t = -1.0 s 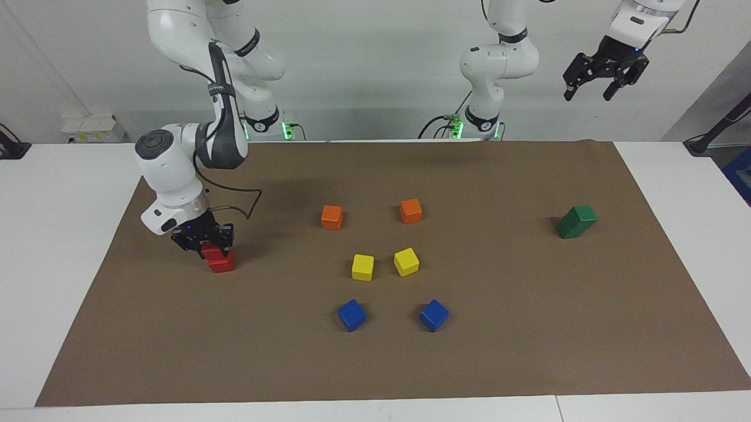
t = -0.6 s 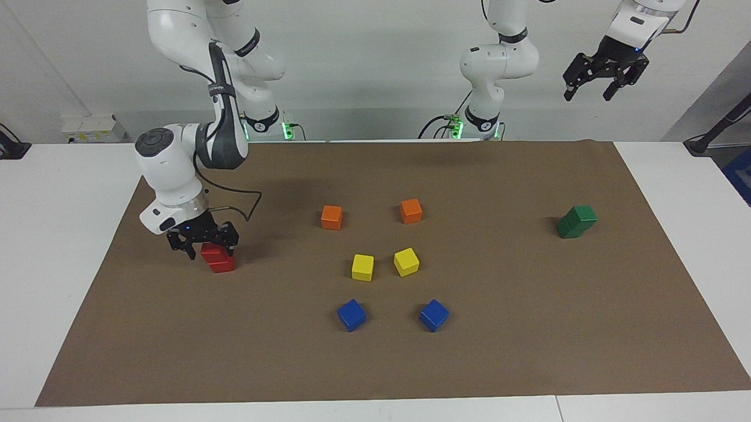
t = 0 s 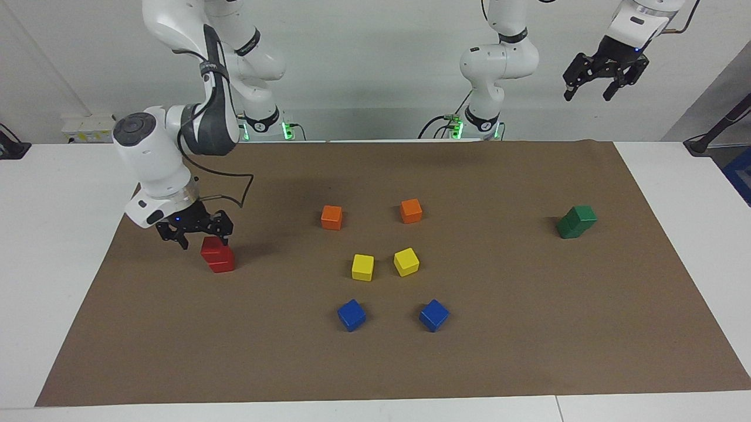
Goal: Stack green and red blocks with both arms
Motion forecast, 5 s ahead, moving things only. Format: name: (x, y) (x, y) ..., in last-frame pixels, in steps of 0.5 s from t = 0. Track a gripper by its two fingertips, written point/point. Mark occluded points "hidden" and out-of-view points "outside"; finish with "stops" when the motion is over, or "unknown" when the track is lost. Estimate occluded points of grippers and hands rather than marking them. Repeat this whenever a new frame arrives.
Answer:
robot's right gripper: (187, 246)/(224, 243) (179, 195)/(223, 190) (177, 169)/(222, 163) (176, 169)/(221, 164) (177, 169)/(221, 164) (176, 169)/(220, 164) (164, 169)/(209, 165) (155, 171)/(200, 167) (157, 168)/(201, 165) stops

